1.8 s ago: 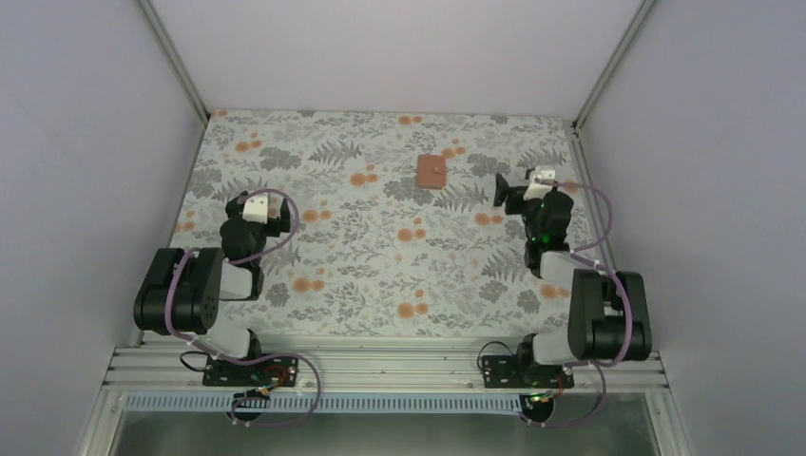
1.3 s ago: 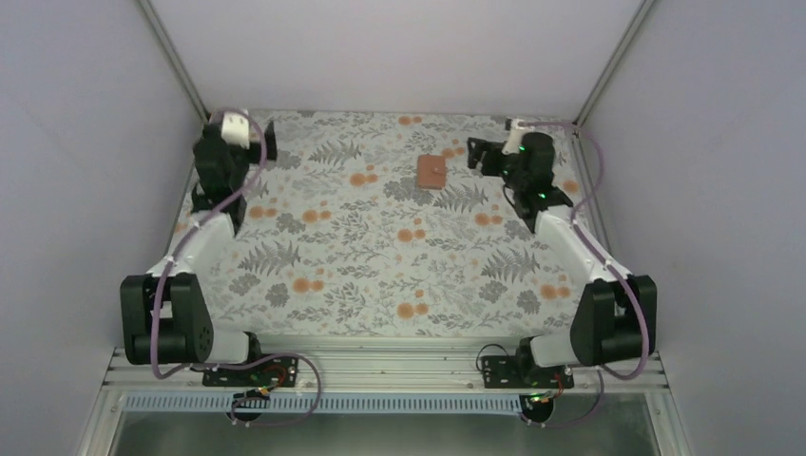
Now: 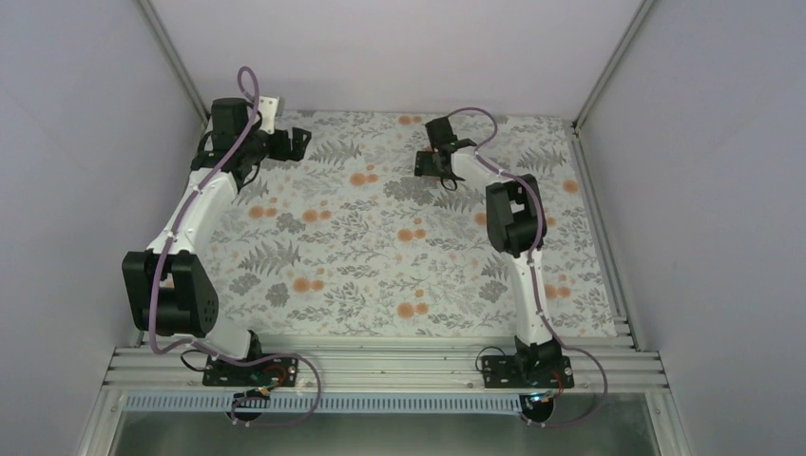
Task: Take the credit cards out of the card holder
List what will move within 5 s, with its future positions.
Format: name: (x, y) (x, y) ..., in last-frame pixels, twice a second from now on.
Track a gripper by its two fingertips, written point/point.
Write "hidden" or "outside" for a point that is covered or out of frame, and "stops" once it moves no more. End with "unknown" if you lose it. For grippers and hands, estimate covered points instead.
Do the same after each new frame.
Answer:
brown leather card holder: hidden (431, 171) (425, 178) (401, 169) (377, 160) (366, 159) (360, 169) (355, 180) (353, 173) (352, 166) (346, 151)
robot's left gripper: (274, 127)/(311, 134) (275, 128)/(312, 135) (336, 172)/(363, 173) (351, 170)/(371, 170) (356, 158)/(362, 159) (359, 149)/(362, 153) (347, 151)/(349, 158) (343, 173)/(344, 180) (341, 164)/(345, 206) (348, 188)/(348, 193) (335, 160)/(338, 163)
robot's right gripper: (422, 168)/(454, 172) (426, 165)/(447, 168) (412, 185)/(432, 186) (367, 175)/(386, 169) (360, 176)/(379, 166) (359, 176)/(387, 152) (364, 172)/(378, 133) (359, 178)/(359, 166) (363, 175)/(364, 170) (360, 169)/(361, 163) (372, 146)/(386, 139)

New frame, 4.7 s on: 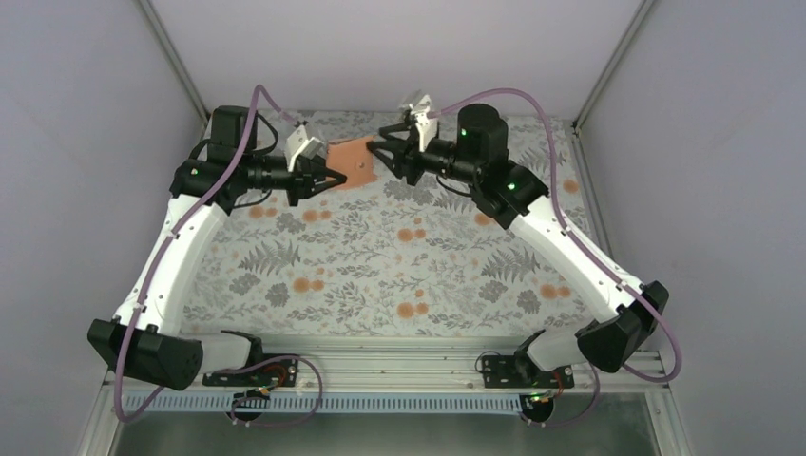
brown leather card holder: (351, 163) (341, 143) (339, 141) (338, 141) (349, 150) (354, 180) (350, 209) (349, 222) (349, 226) (349, 223) (347, 213)
robot's left gripper: (343, 174)/(345, 178) (335, 158)/(339, 161) (335, 156)/(338, 159) (334, 153)/(337, 156) (346, 161)/(348, 164) (346, 187)/(347, 192) (341, 219)/(341, 225) (341, 229)/(340, 235) (342, 230)/(341, 236) (343, 230)/(342, 235) (341, 218)/(341, 224)
robot's right gripper: (369, 145)/(380, 132) (348, 159)/(359, 152) (349, 146)/(354, 144) (347, 142)/(354, 138) (383, 137)/(384, 136) (391, 180)/(400, 155) (373, 200)/(372, 171) (388, 214)/(389, 188) (366, 212)/(370, 187) (356, 218)/(357, 199) (357, 201)/(357, 201)

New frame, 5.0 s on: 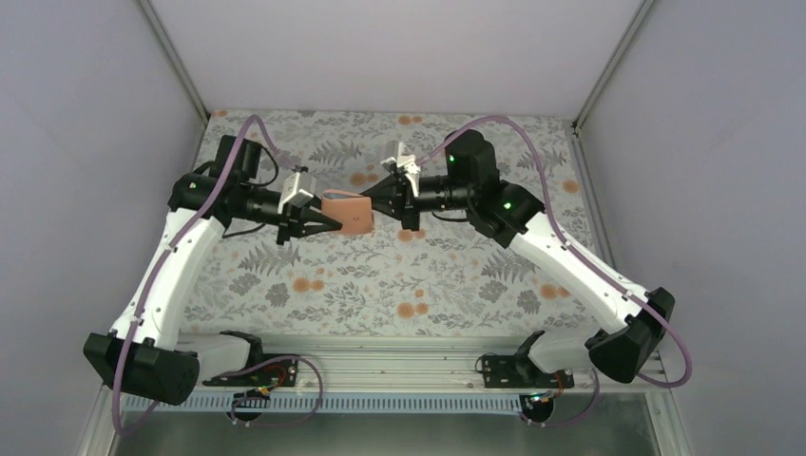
brown leather card holder: (348, 213) (336, 223) (325, 232) (322, 229) (323, 225) (332, 209) (350, 175) (367, 155) (342, 172) (327, 183) (337, 189)
robot's left gripper: (341, 218)/(341, 224) (332, 223)/(331, 229) (317, 226)/(317, 234) (320, 210)/(320, 218) (318, 214)/(318, 223) (323, 211)/(323, 219) (328, 184)/(328, 234) (318, 177)/(342, 199) (314, 171)/(342, 179) (315, 177)/(328, 180) (324, 182)/(326, 183)
robot's right gripper: (357, 202)/(357, 201) (348, 213)/(347, 192) (354, 240)/(352, 201) (380, 241)/(380, 192) (349, 231)/(346, 182) (335, 222)/(332, 189) (347, 195)/(347, 188) (375, 156)/(380, 154) (342, 177)/(347, 176) (337, 180)/(340, 178) (344, 180)/(353, 168)

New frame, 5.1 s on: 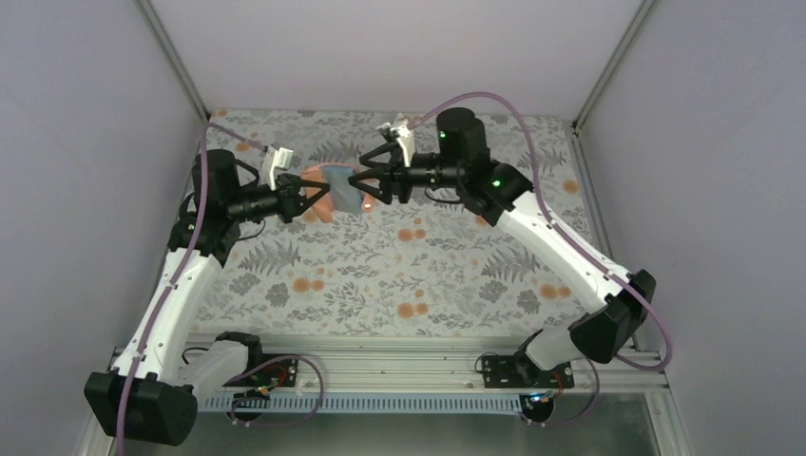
brown leather card holder: (340, 190) (339, 191) (337, 185) (335, 178) (334, 172) (355, 165) (354, 154) (328, 171) (324, 183) stops
robot's left gripper: (325, 185)/(327, 186) (326, 187)/(328, 188) (327, 187)/(328, 188) (322, 182)/(332, 191) (310, 167)/(332, 183) (314, 175)/(325, 185) (311, 171)/(330, 194) (300, 168)/(327, 188) (322, 188)/(323, 190) stops
robot's right gripper: (350, 180)/(360, 161) (360, 190)/(370, 165) (350, 195)/(360, 176) (342, 192)/(343, 190) (347, 176)/(351, 174) (366, 168)/(369, 165) (368, 159)/(371, 157) (343, 180)/(346, 178) (353, 199)/(359, 181) (354, 193)/(363, 165) (356, 193)/(366, 165)

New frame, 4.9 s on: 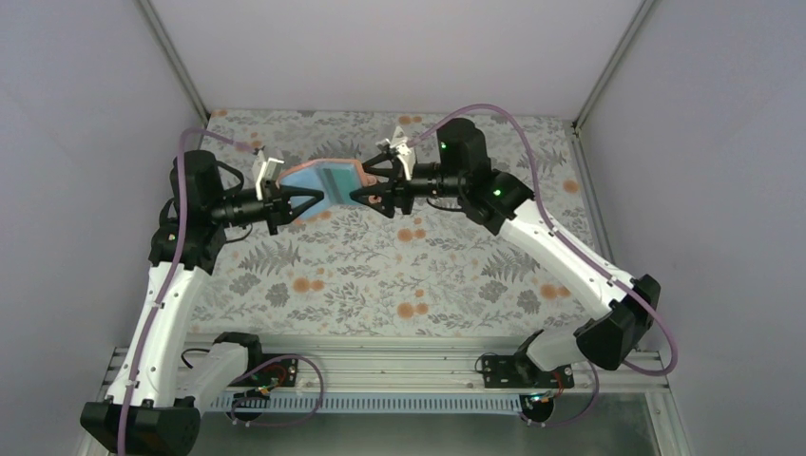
robot's right gripper: (352, 194)/(362, 167) (362, 180)/(371, 157) (364, 188)/(371, 166) (345, 207)/(345, 192) (360, 201)/(365, 176) (332, 208)/(349, 171) (300, 201)/(334, 168) (307, 192)/(338, 168) (312, 187)/(348, 161) (338, 178)/(376, 155) (313, 207)/(345, 172)

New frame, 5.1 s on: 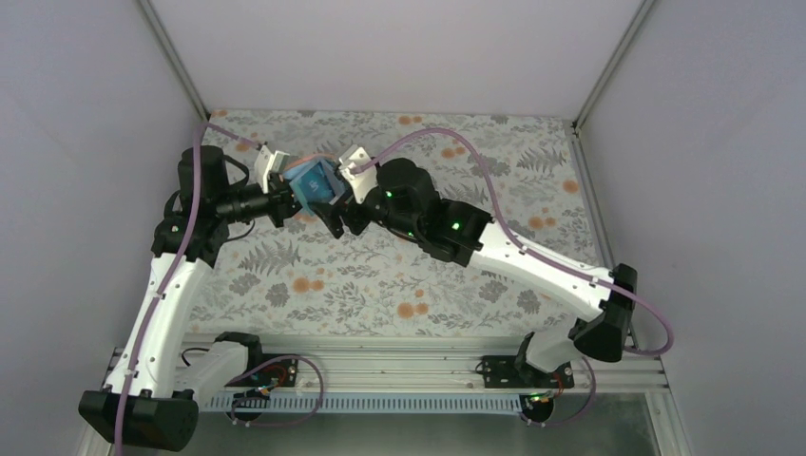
brown leather card holder: (314, 183) (310, 180) (310, 180) (318, 179) (331, 177) (344, 175) (346, 183) (340, 197) (331, 199) (312, 203) (311, 213)
robot's left gripper: (319, 185)/(321, 187) (317, 184)/(319, 185) (318, 184)/(319, 185) (319, 185)/(320, 187) (323, 193)/(324, 195) (322, 199)/(327, 220) (317, 198)/(327, 221) (319, 198)/(327, 222) (321, 210)/(322, 212) (292, 212)/(294, 212) (304, 230)/(305, 231)
robot's right gripper: (309, 204)/(343, 169) (298, 199)/(333, 165) (299, 201)/(326, 170) (335, 170)/(354, 155) (342, 190)/(351, 176) (360, 192)/(362, 188) (366, 190)/(368, 186) (363, 199)/(364, 195) (365, 203)/(371, 188) (321, 211)/(322, 192) (318, 225)/(319, 216)

